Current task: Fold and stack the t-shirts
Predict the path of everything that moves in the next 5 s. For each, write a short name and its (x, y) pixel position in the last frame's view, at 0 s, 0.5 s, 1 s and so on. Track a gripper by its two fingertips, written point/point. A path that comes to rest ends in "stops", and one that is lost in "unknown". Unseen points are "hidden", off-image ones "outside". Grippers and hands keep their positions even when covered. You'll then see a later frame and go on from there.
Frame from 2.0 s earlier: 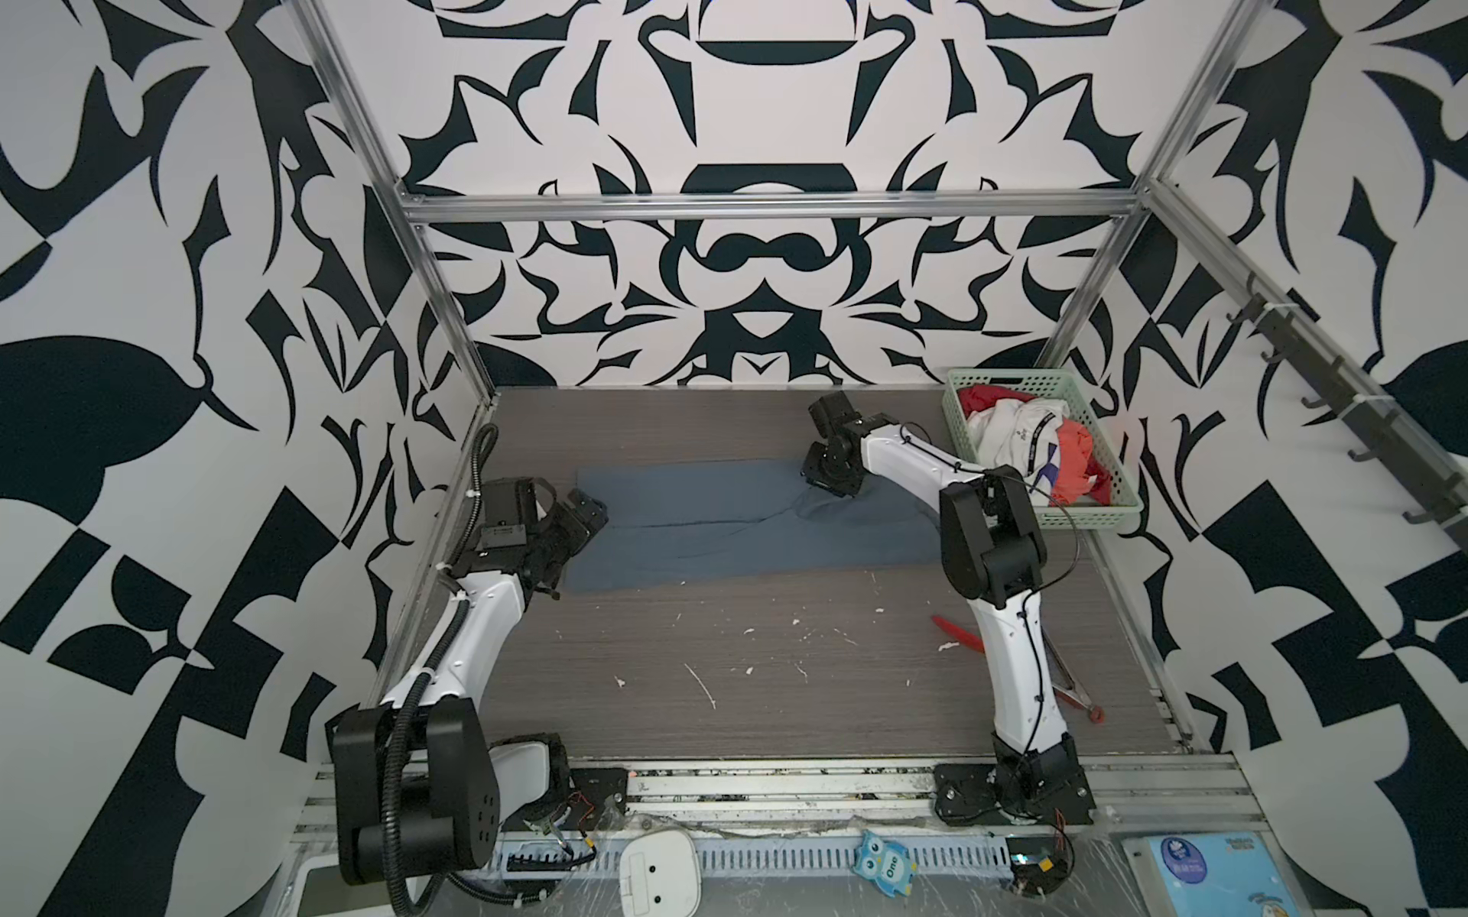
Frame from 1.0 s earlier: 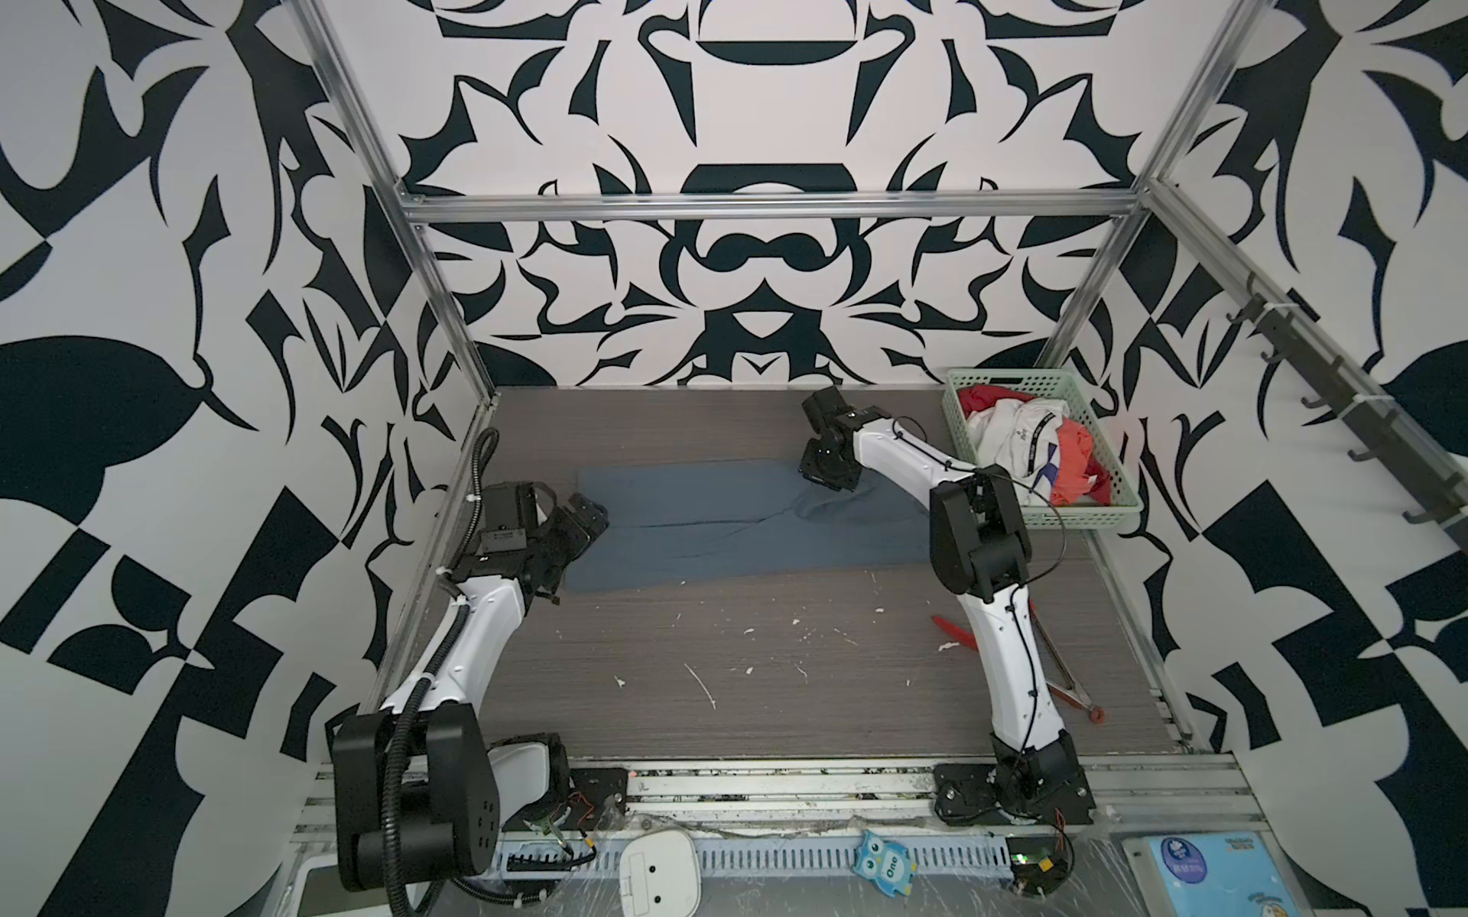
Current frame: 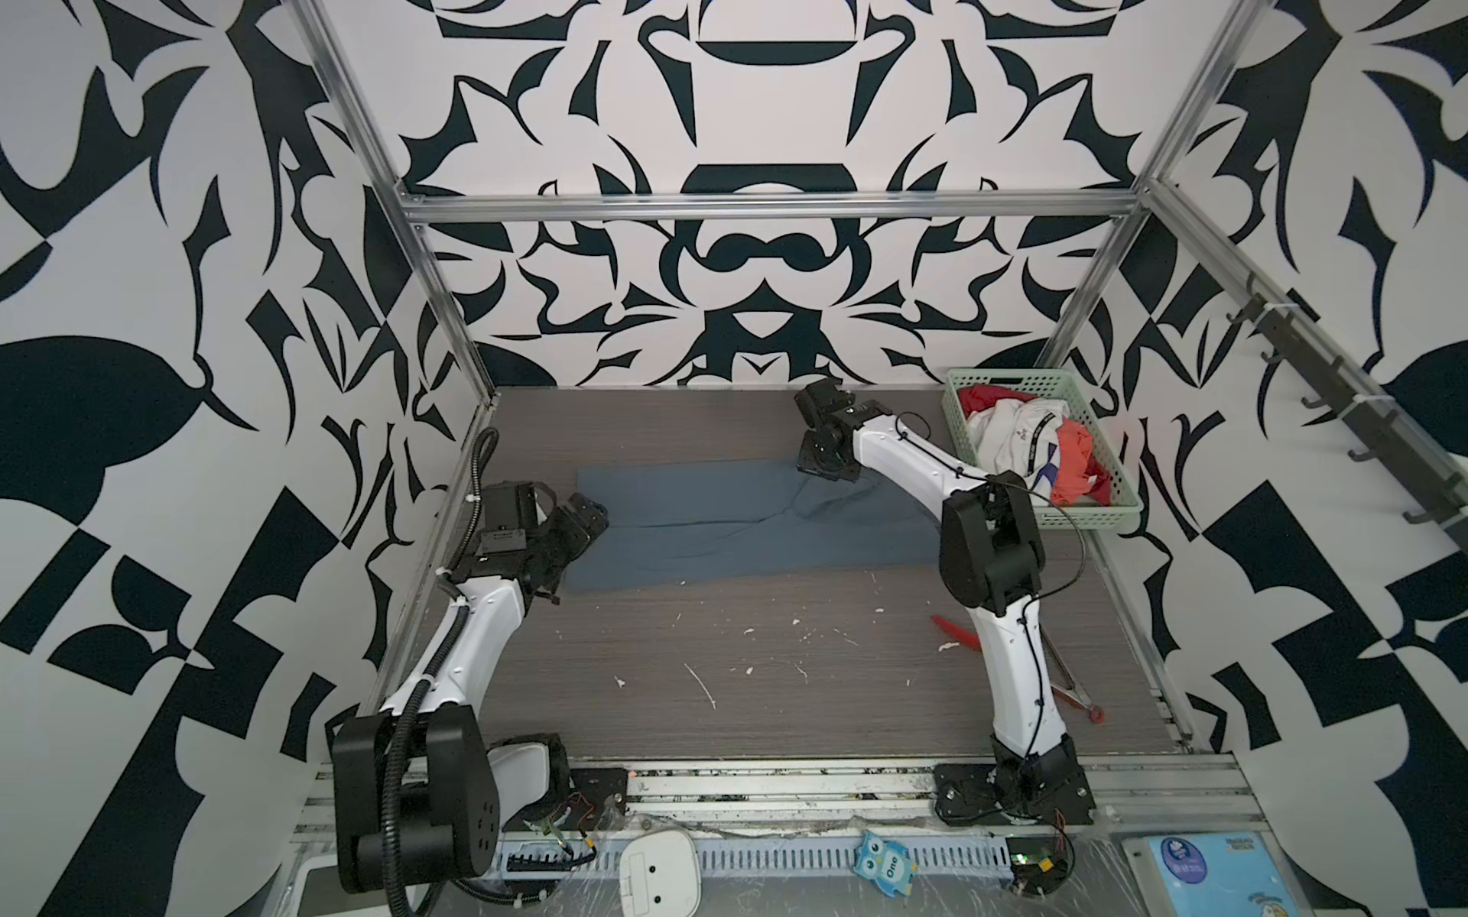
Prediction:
blue-grey t-shirt: (752, 518) (752, 518) (752, 518) (752, 518) (752, 518) (752, 518) (752, 518) (744, 513) (730, 529) (715, 552) (711, 552)
robot's left gripper: (567, 552)/(604, 511) (567, 552)/(604, 511) (569, 552)/(606, 511) (569, 552)/(606, 511) (565, 561)/(604, 520) (551, 579)/(594, 538) (589, 490)/(625, 454) (591, 521)/(626, 485) (639, 615)/(680, 577) (637, 604)/(688, 574) (634, 581)/(687, 559)
robot's right gripper: (823, 467)/(823, 467) (795, 463)/(795, 463) (789, 466)/(789, 466) (780, 447)/(812, 451) (849, 450)/(890, 455) (902, 512)/(938, 526) (864, 517)/(892, 537) (855, 487)/(882, 507) (806, 413)/(828, 431) (757, 396)/(770, 414) (765, 415)/(787, 430)

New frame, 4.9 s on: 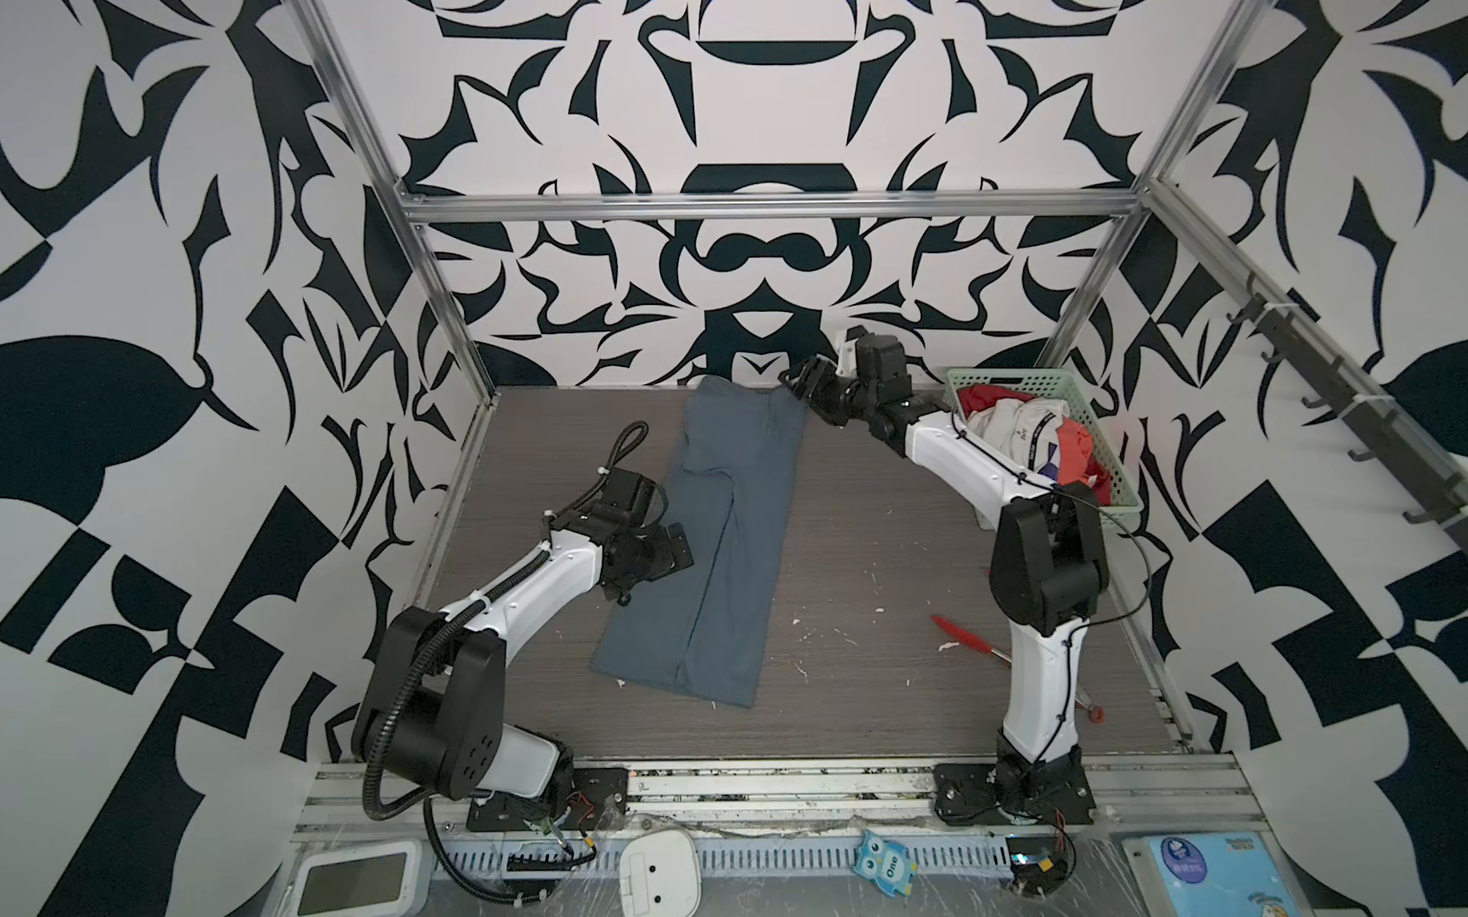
blue-grey t-shirt: (711, 552) (711, 552) (729, 551) (736, 552) (736, 552) (736, 552) (737, 551) (738, 538) (740, 526) (741, 514) (740, 502)
robot's left gripper: (636, 579)/(688, 557) (630, 614)/(682, 591) (689, 626)/(741, 602) (657, 667)/(707, 632) (624, 683)/(676, 653) (609, 715)/(656, 686) (640, 700)/(667, 686) (658, 690)/(658, 689) (673, 674)/(674, 673) (687, 565)/(688, 564) (680, 513)/(681, 513)
robot's right gripper: (776, 379)/(796, 396) (744, 546)/(771, 556) (801, 512)/(830, 520) (779, 546)/(811, 551) (806, 655)/(838, 666) (800, 674)/(825, 686) (789, 690)/(808, 701) (797, 701)/(797, 701) (808, 673)/(808, 673) (797, 547)/(797, 547) (792, 525)/(792, 525)

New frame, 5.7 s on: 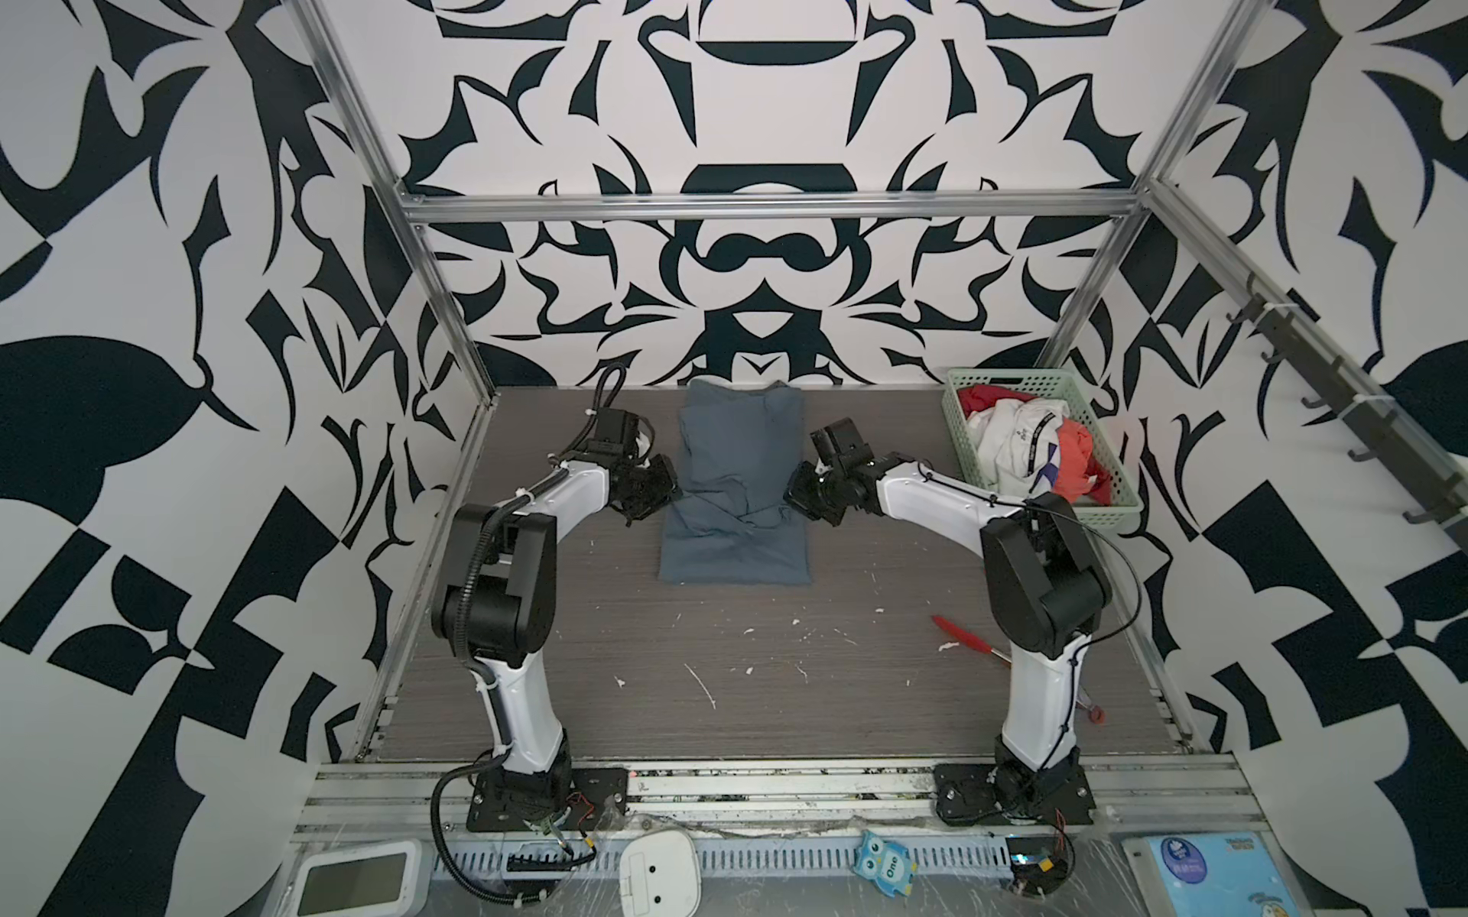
robot's left gripper: (679, 494)/(680, 493) (655, 467)/(671, 452) (634, 518)/(671, 486) (634, 613)/(673, 584) (664, 585)/(687, 562) (668, 582)/(683, 566) (671, 582)/(672, 581) (673, 564)/(673, 563) (678, 532)/(679, 531) stops
robot's right gripper: (787, 501)/(788, 502) (789, 462)/(803, 472) (778, 502)/(798, 512) (799, 596)/(822, 607) (774, 572)/(784, 589) (786, 577)/(795, 593) (784, 577)/(797, 595) (772, 576)/(780, 595) (767, 579)/(773, 599) (777, 574)/(780, 592) (787, 570)/(789, 585)

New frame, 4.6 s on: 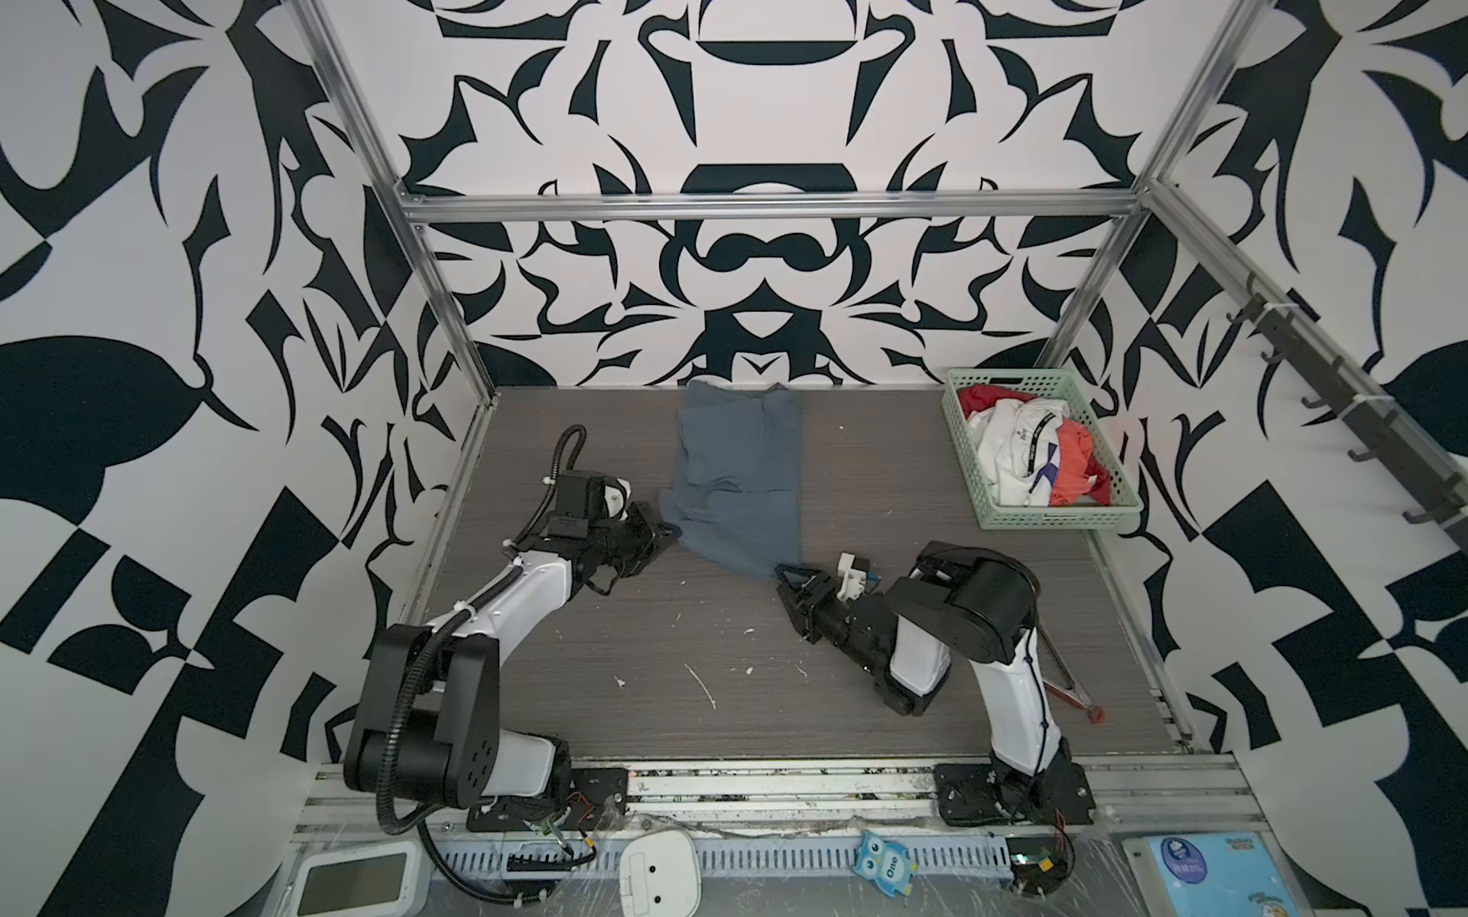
blue-grey t-shirt: (736, 477) (735, 478) (734, 493) (737, 514) (740, 518) (738, 500) (738, 484) (740, 471) (739, 465) (739, 465) (742, 479)
robot's left gripper: (678, 534)/(679, 533) (676, 538)/(677, 537) (672, 553)/(672, 552) (671, 606)/(672, 604) (684, 555)/(685, 554) (696, 490)/(697, 489) (688, 451)/(688, 450) (688, 439)/(690, 436) (657, 425)/(665, 402) (664, 494)/(685, 473) (669, 517)/(691, 499)
robot's right gripper: (780, 573)/(782, 590) (788, 570)/(790, 583) (794, 582)/(794, 582) (814, 610)/(814, 610) (805, 566)/(805, 566) (785, 489)/(785, 489) (783, 459)/(783, 459) (783, 441)/(784, 442) (774, 385)/(795, 401) (787, 476)/(816, 485) (788, 503)/(811, 509)

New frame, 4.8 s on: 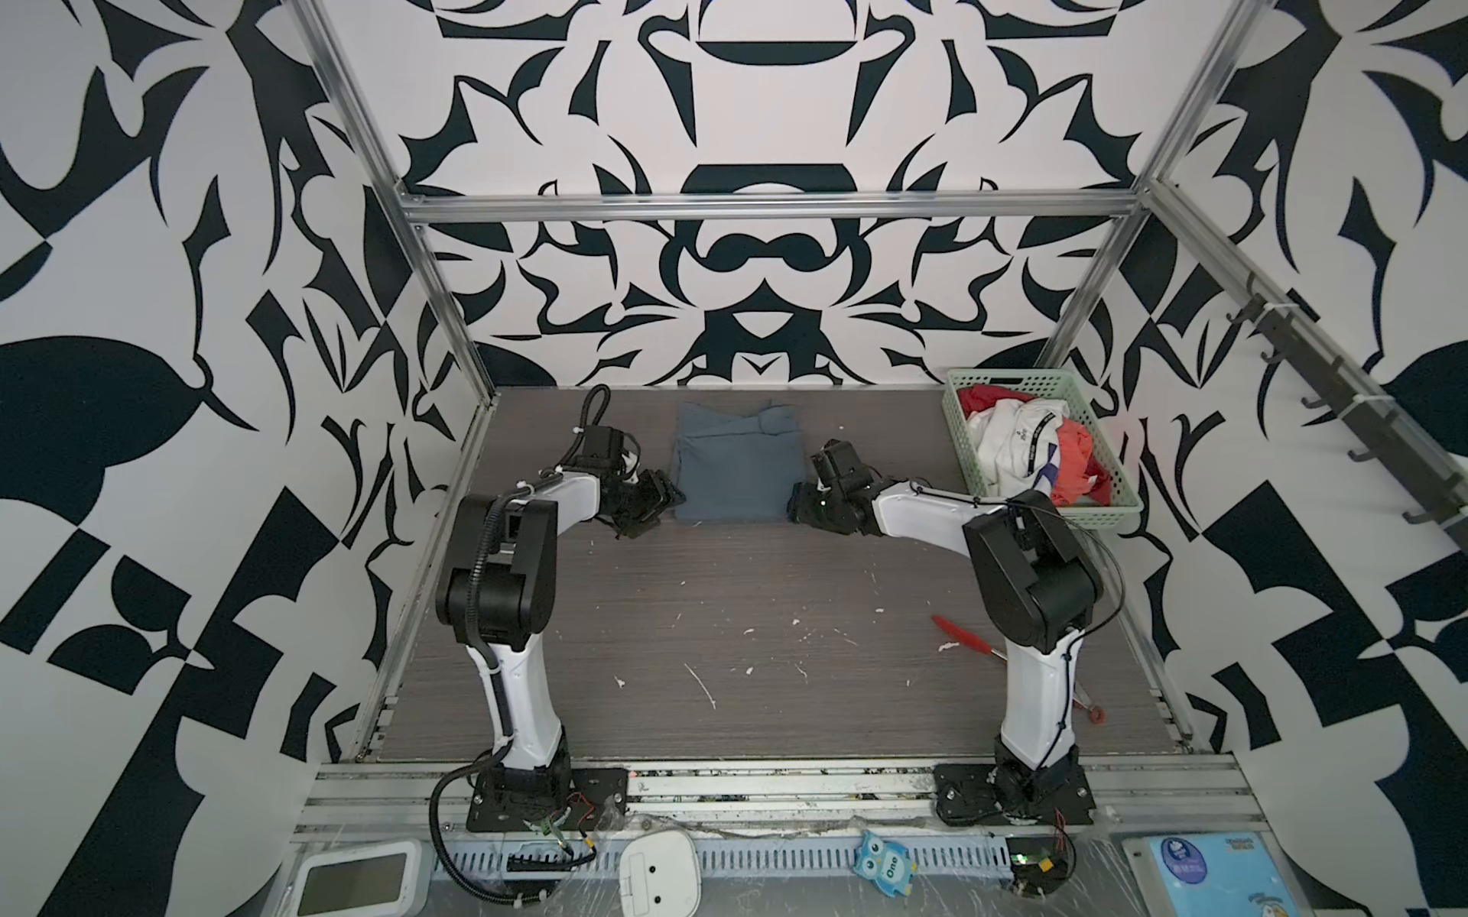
blue-grey t-shirt: (739, 465) (748, 499) (757, 532) (761, 555) (762, 559) (762, 559) (762, 559) (762, 559) (762, 559) stops
robot's left gripper: (661, 520)/(686, 499) (688, 512)/(693, 508) (694, 584)/(703, 577) (665, 553)/(708, 537) (691, 523)/(728, 520) (700, 521)/(729, 521) (689, 519)/(723, 521) (704, 524)/(726, 525) (718, 522)/(720, 522) stops
robot's right gripper: (789, 506)/(819, 513) (793, 512)/(793, 512) (811, 594)/(811, 594) (835, 574)/(861, 578) (807, 539)/(833, 541) (801, 542)/(826, 543) (805, 525)/(847, 528) (806, 535)/(829, 536) (823, 535)/(823, 535) (823, 526)/(828, 526) (826, 542)/(832, 542)

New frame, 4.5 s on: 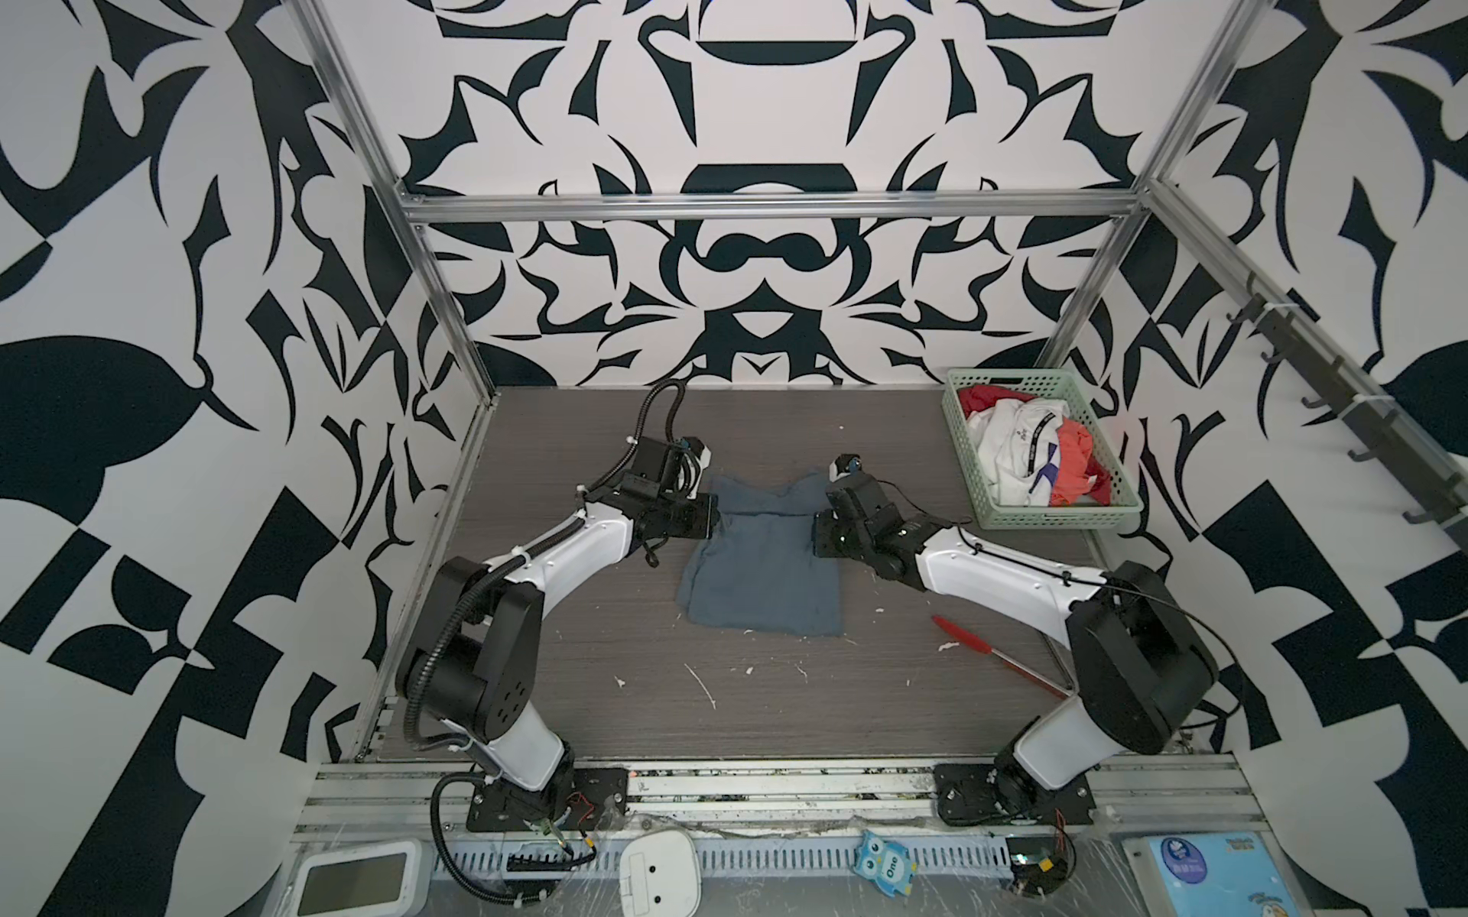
robot's left gripper: (716, 517)/(718, 517) (720, 517)/(721, 517) (725, 490)/(726, 490) (723, 492)/(724, 492) (693, 490)/(728, 483) (681, 525)/(724, 519) (688, 548)/(726, 540) (703, 492)/(741, 487) (703, 491)/(739, 484) (693, 507)/(731, 498) (684, 547)/(727, 532)
robot's right gripper: (823, 525)/(826, 526) (825, 542)/(833, 542) (826, 505)/(826, 505) (822, 508)/(822, 508) (819, 491)/(844, 491) (833, 540)/(855, 543) (822, 551)/(847, 555) (819, 506)/(846, 511) (822, 502)/(850, 509) (809, 497)/(834, 503) (834, 545)/(858, 551)

